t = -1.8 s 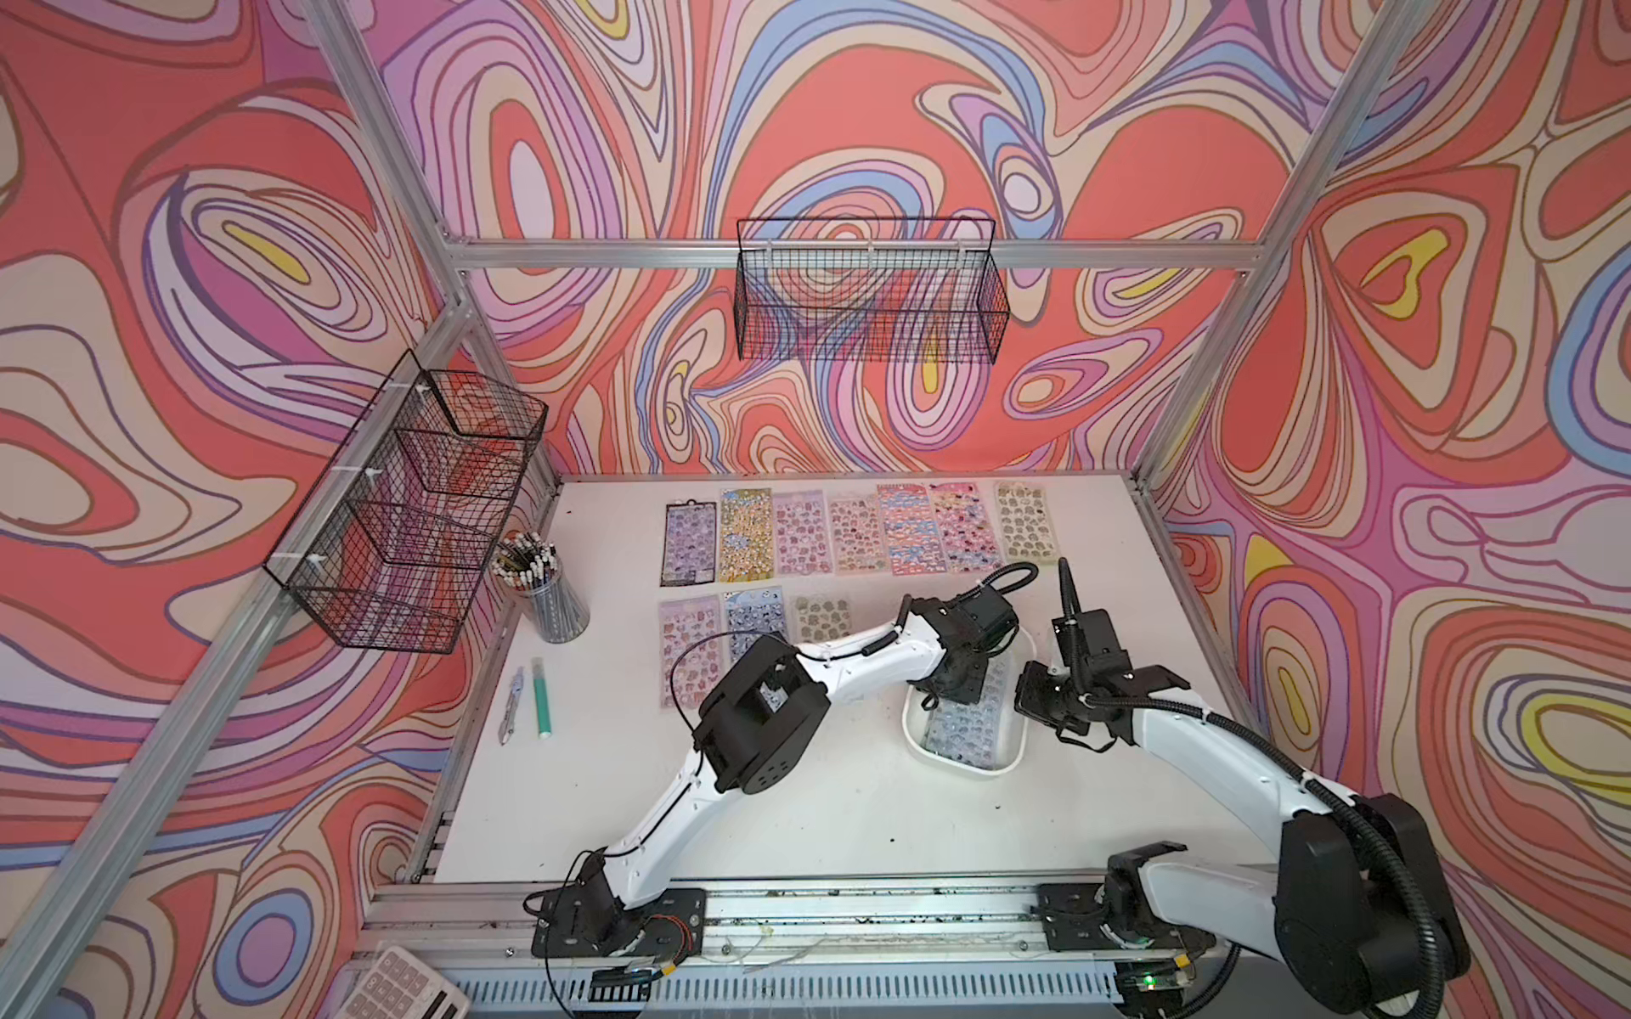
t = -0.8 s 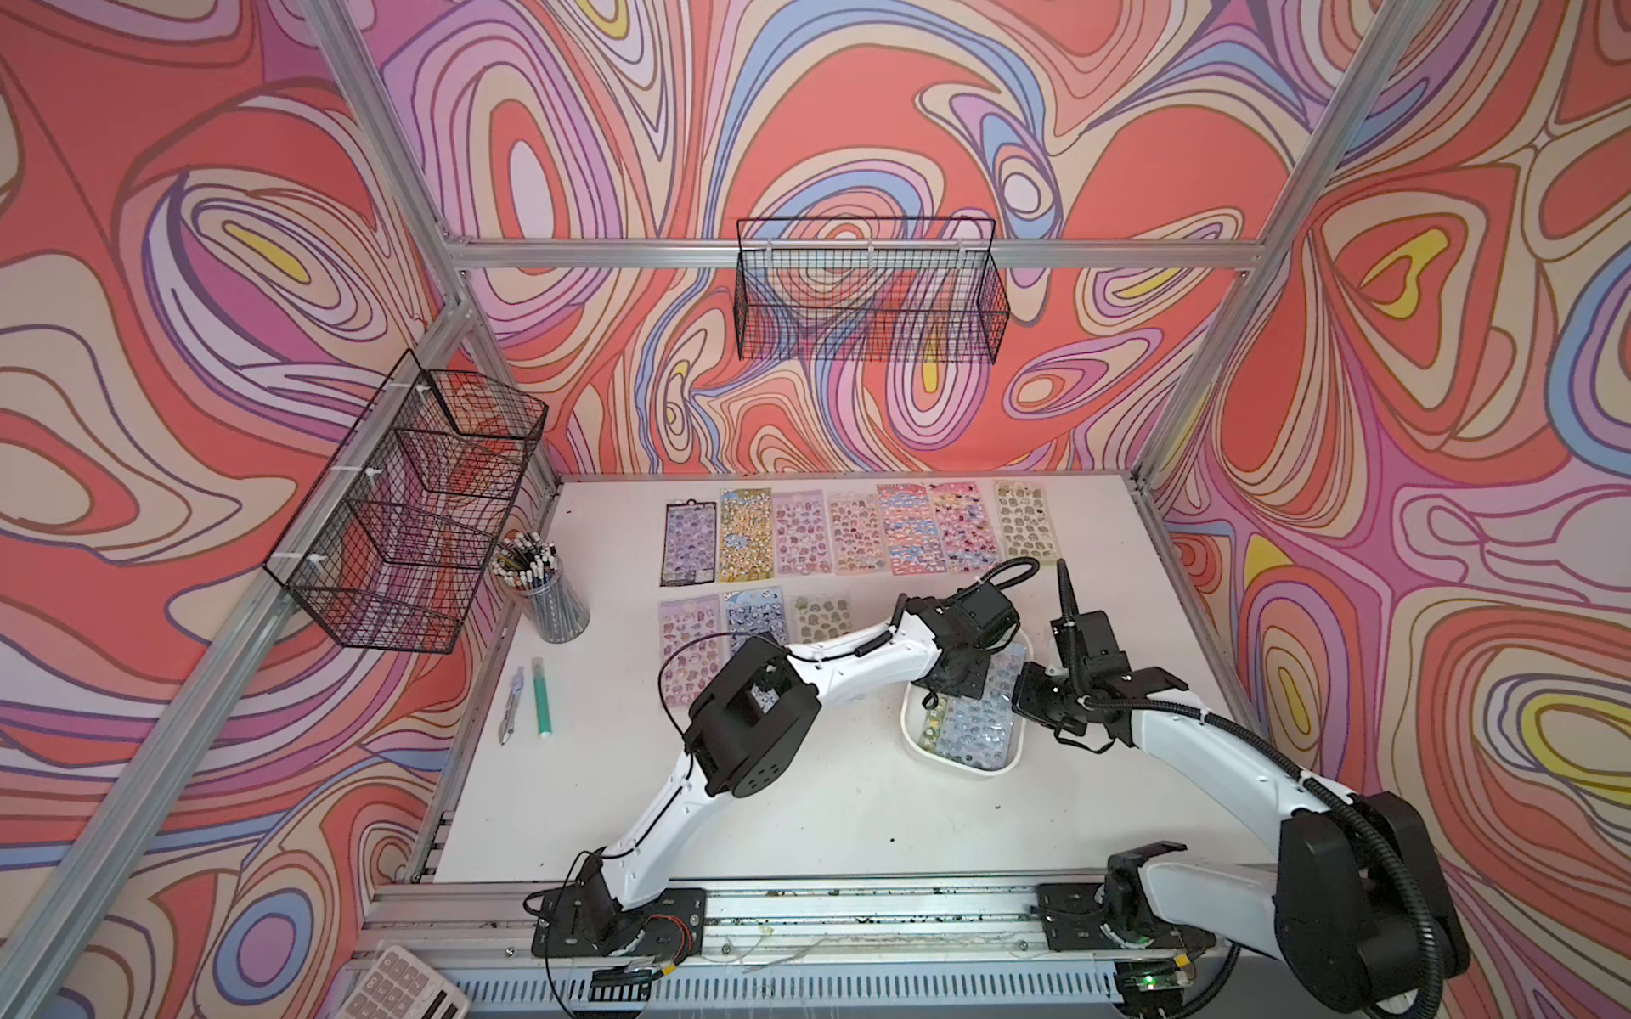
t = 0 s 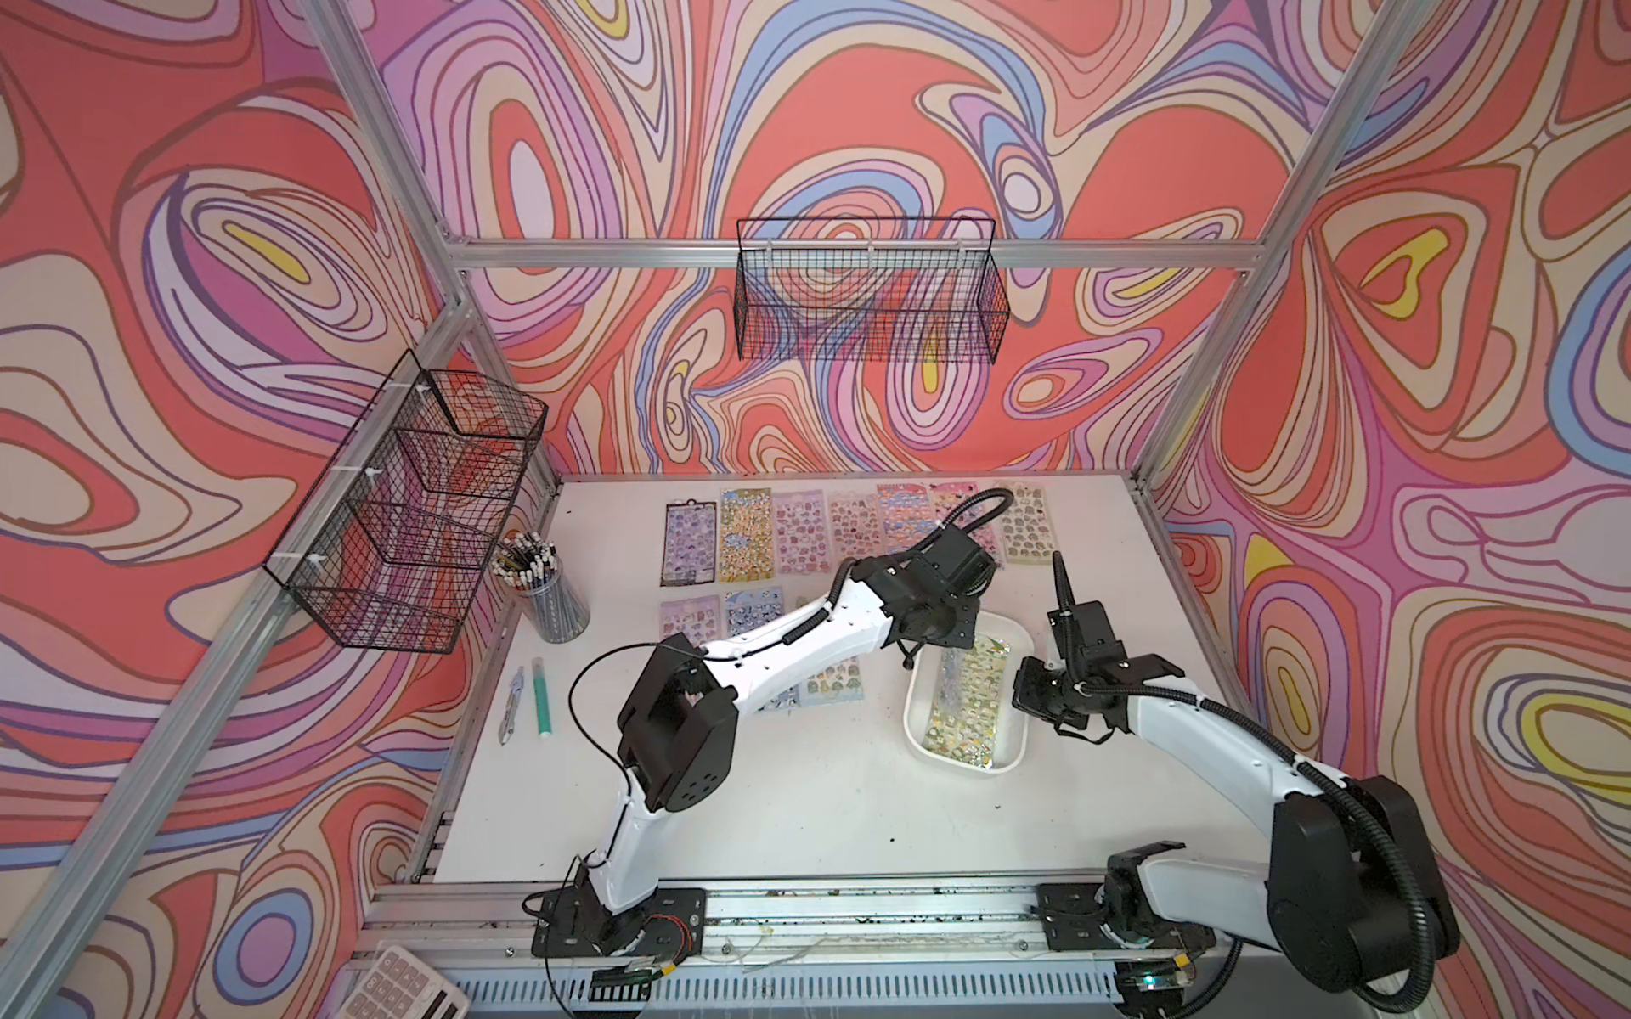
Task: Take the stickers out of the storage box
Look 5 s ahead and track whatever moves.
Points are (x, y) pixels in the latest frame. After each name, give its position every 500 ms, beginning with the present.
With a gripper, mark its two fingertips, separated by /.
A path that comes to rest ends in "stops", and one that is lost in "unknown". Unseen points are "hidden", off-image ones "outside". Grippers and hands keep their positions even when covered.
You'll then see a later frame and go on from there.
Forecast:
white storage box: (968, 693) (968, 648) (987, 629) (1014, 632) (1020, 632) (1017, 629) (1012, 629) (1010, 631) (1007, 634) (1005, 649) (1001, 667)
pale blue sticker sheet: (953, 673) (929, 627) (902, 617) (889, 633) (909, 639) (893, 658) (885, 650) stops
yellow-green sticker sheet: (968, 701) (967, 657) (984, 639) (1011, 642) (1019, 642) (1017, 640) (1014, 639) (1012, 641) (1010, 644) (1008, 657) (1002, 671)
robot's left gripper: (954, 625)/(954, 625) (931, 564)/(931, 564) (894, 554)/(894, 554) (886, 599)/(886, 599) (890, 616)/(890, 616) (864, 650)/(864, 650) (853, 641)/(853, 641) (850, 630)/(850, 630) (845, 625)/(858, 622) (903, 569)/(924, 569) (963, 622)/(992, 633)
robot's right gripper: (1017, 697)/(1018, 697) (1014, 649)/(1014, 649) (1027, 632)/(1027, 632) (1071, 631)/(1071, 631) (1073, 635)/(1073, 635) (1071, 629)/(1071, 629) (1066, 629)/(1066, 629) (1063, 630)/(1063, 630) (1060, 631)/(1060, 631) (1062, 647)/(1062, 647) (1053, 670)/(1053, 670)

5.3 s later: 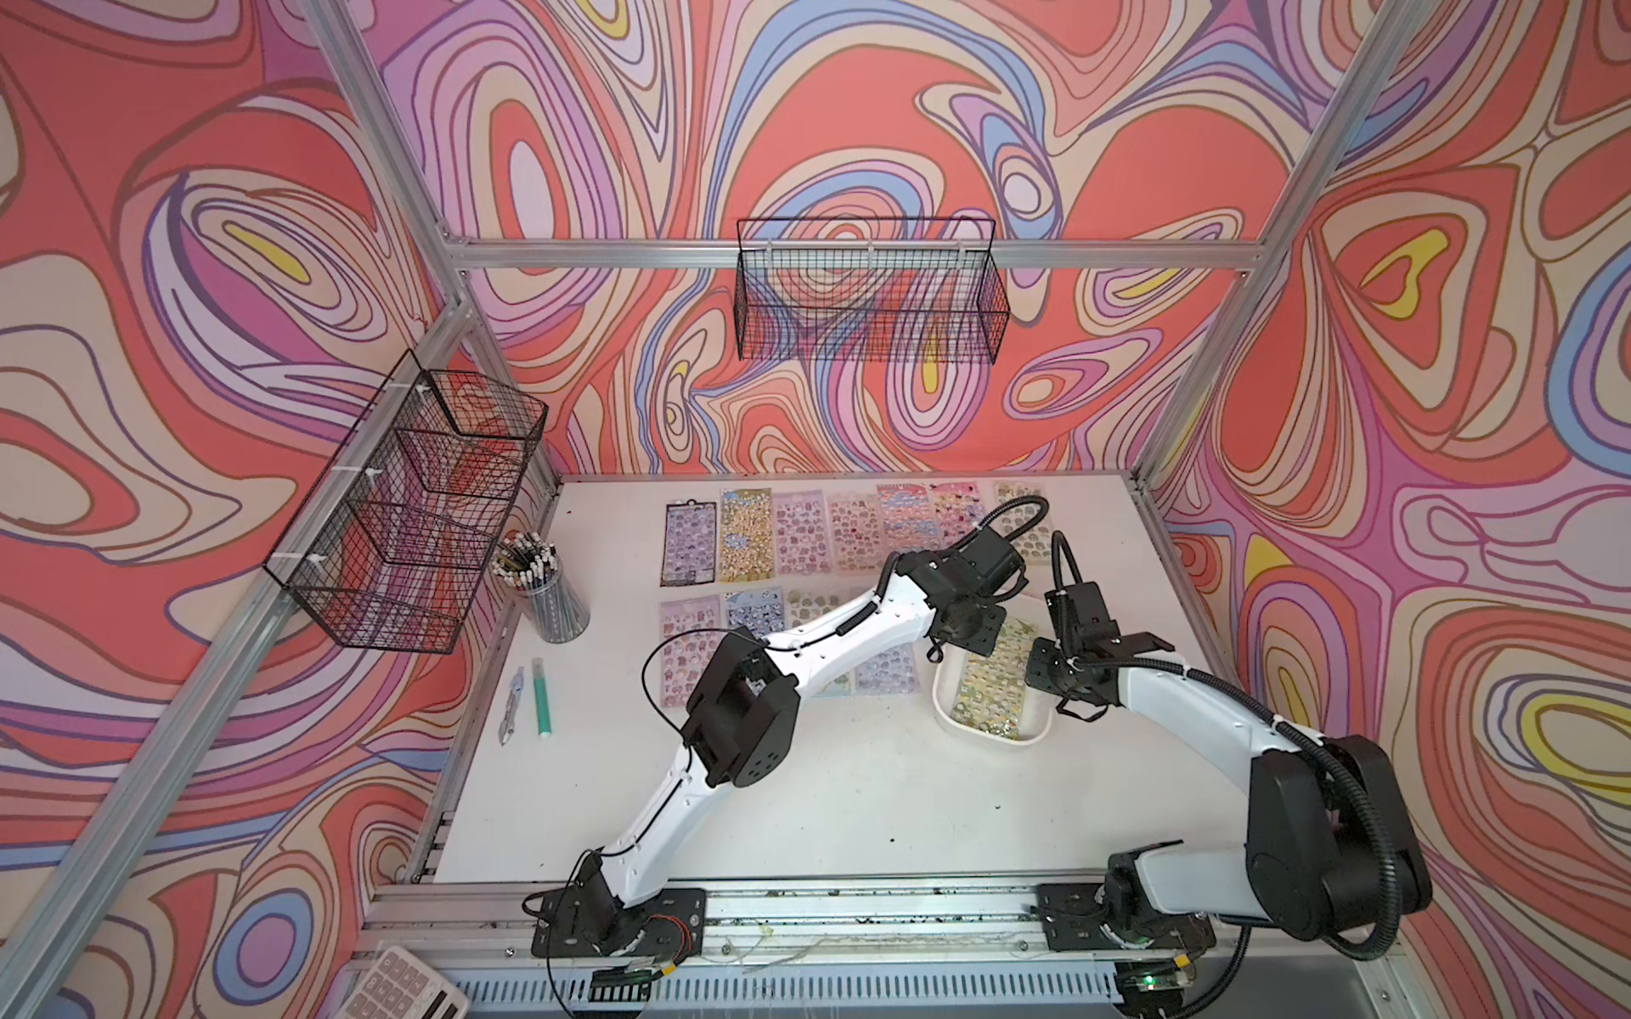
robot's left gripper: (962, 629)/(991, 639) (967, 644)/(987, 653) (951, 652)/(975, 663) (947, 656)/(973, 666) (952, 663)/(978, 670) (950, 659)/(977, 664) stops

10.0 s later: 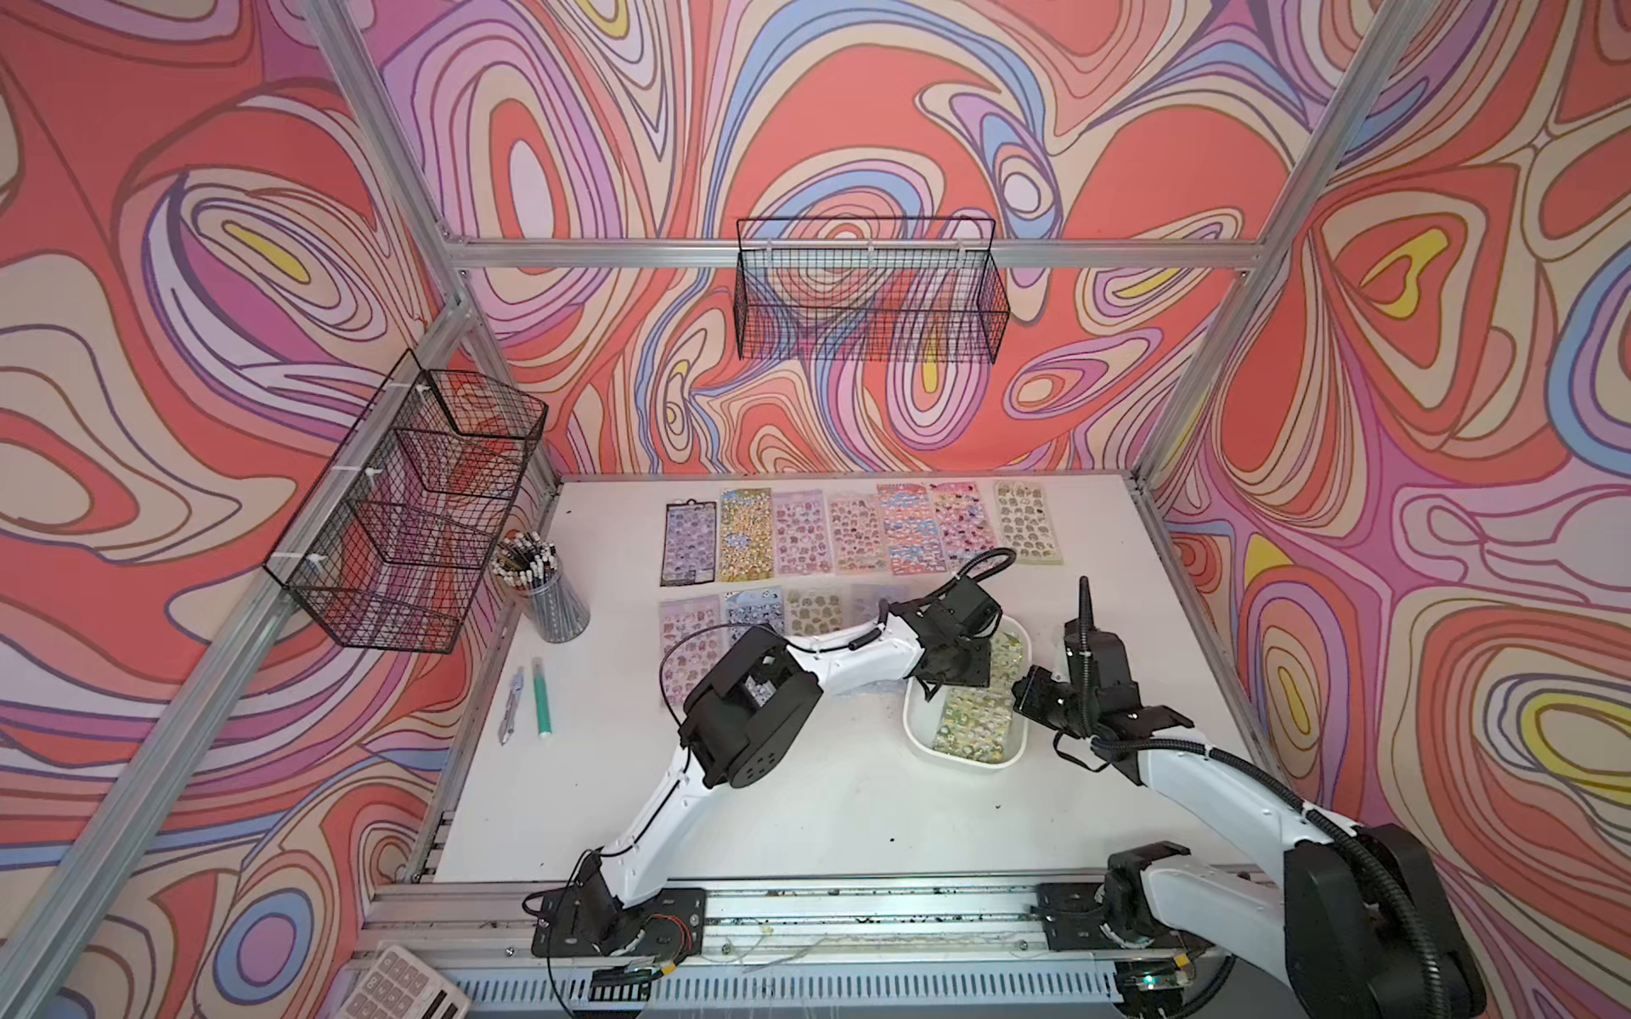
robot's left gripper: (960, 675)/(989, 677) (972, 675)/(1002, 674) (978, 675)/(1006, 674) (979, 675)/(1007, 673) (980, 681)/(1007, 679) (983, 685)/(1009, 681) (989, 680)/(1014, 675) (992, 680)/(1018, 674) (992, 678)/(1017, 674) (976, 641)/(1005, 643) (943, 675)/(971, 677)
robot's right gripper: (1015, 688)/(1016, 689) (1014, 687)/(1016, 689) (1004, 668)/(1023, 677) (1010, 646)/(1029, 656) (1023, 647)/(1039, 655) (1037, 650)/(1047, 655) (1029, 654)/(1047, 663) (1023, 660)/(1032, 665) (1021, 671)/(1032, 676) (1023, 660)/(1039, 668) (1016, 680)/(1028, 687)

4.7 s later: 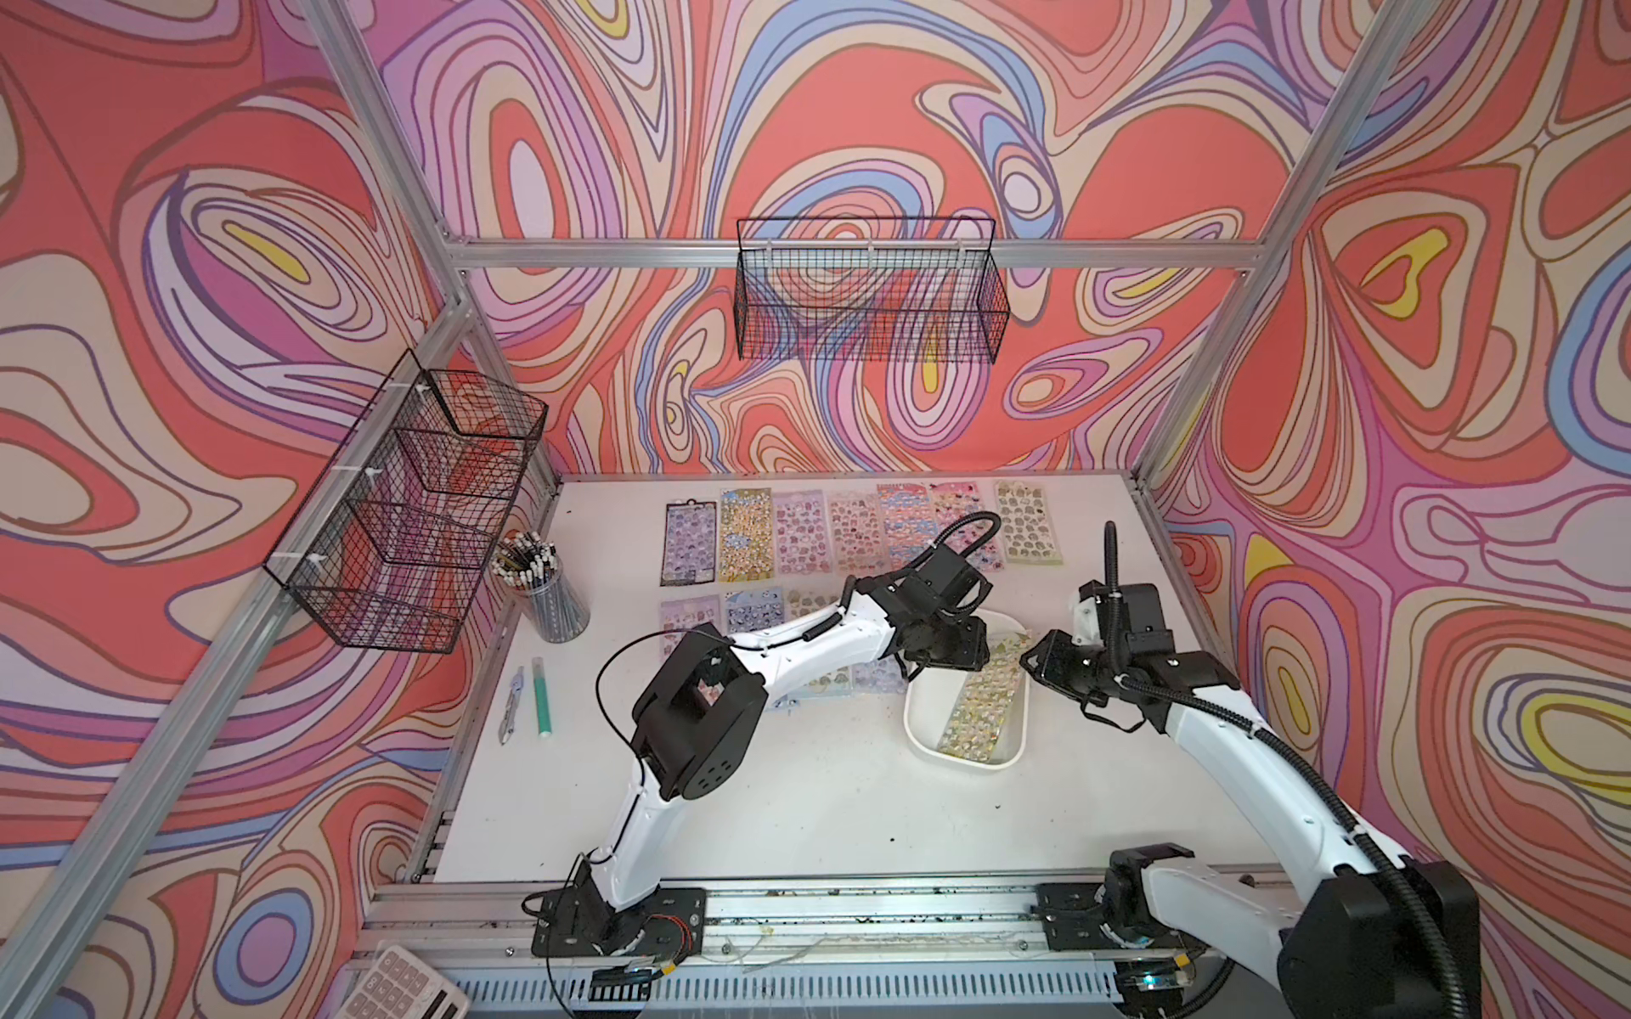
yellow-green sticker sheet: (984, 695) (977, 697) (971, 698) (976, 698) (976, 698) (969, 699) (955, 701) (952, 703) (952, 703) (961, 702) (974, 699)
robot's left gripper: (959, 657)/(988, 660) (942, 681)/(969, 682) (949, 684)/(975, 684) (962, 681)/(987, 679) (978, 675)/(1002, 671) (980, 675)/(1004, 671) (951, 667)/(984, 669) (936, 660)/(973, 671) (926, 666)/(966, 680) (937, 674)/(977, 684) (960, 672)/(1000, 677)

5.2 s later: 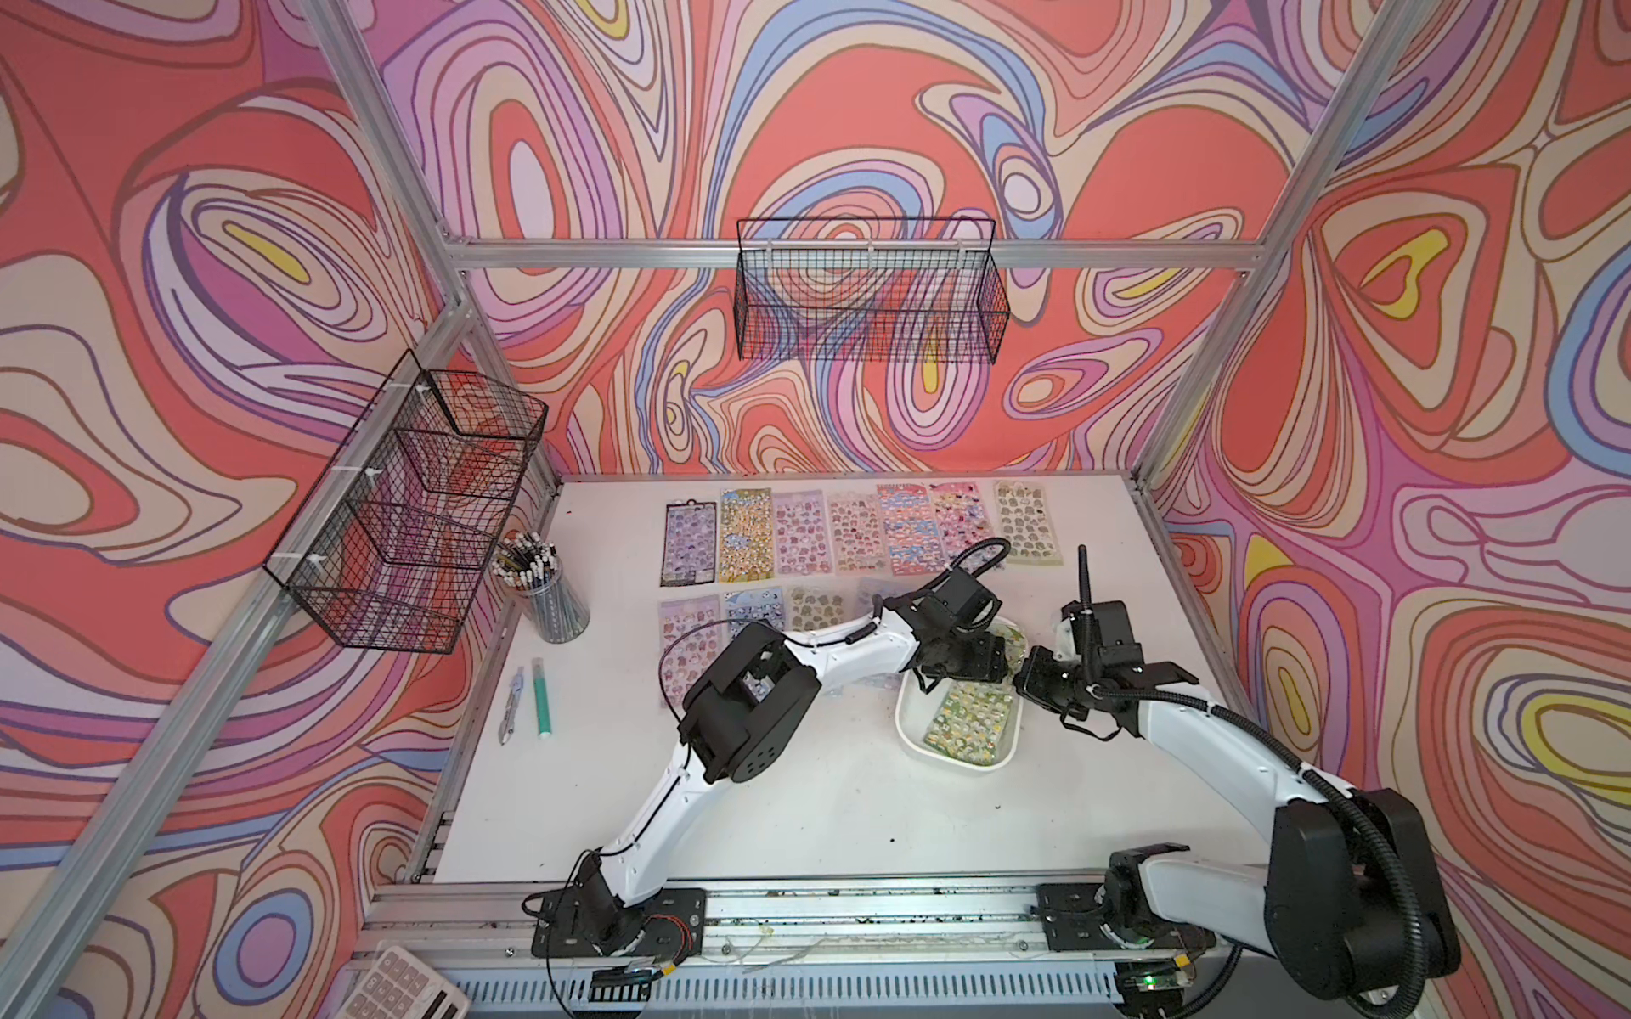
yellow-green sticker sheet: (979, 698) (984, 699) (989, 701) (996, 701) (999, 701) (1001, 702) (1011, 702) (1023, 676) (1034, 649) (1040, 631) (1044, 615)
robot's left gripper: (967, 672)/(1007, 674) (978, 673)/(1017, 672) (988, 676)/(1024, 673) (991, 679)/(1026, 675) (993, 679)/(1026, 674) (993, 679)/(1027, 674) (986, 667)/(1026, 665) (965, 589)/(1009, 599) (902, 639)/(939, 654) (909, 668)/(925, 675) (923, 670)/(924, 671)
robot's right gripper: (1016, 682)/(1016, 682) (1014, 674)/(1029, 682) (1022, 633)/(1041, 643) (1041, 638)/(1052, 643) (1041, 651)/(1051, 656) (1043, 649)/(1043, 649) (1050, 642)/(1050, 642) (1063, 615)/(1063, 615) (1073, 600)/(1073, 600) (1075, 597)/(1075, 597) (1083, 578)/(1083, 578)

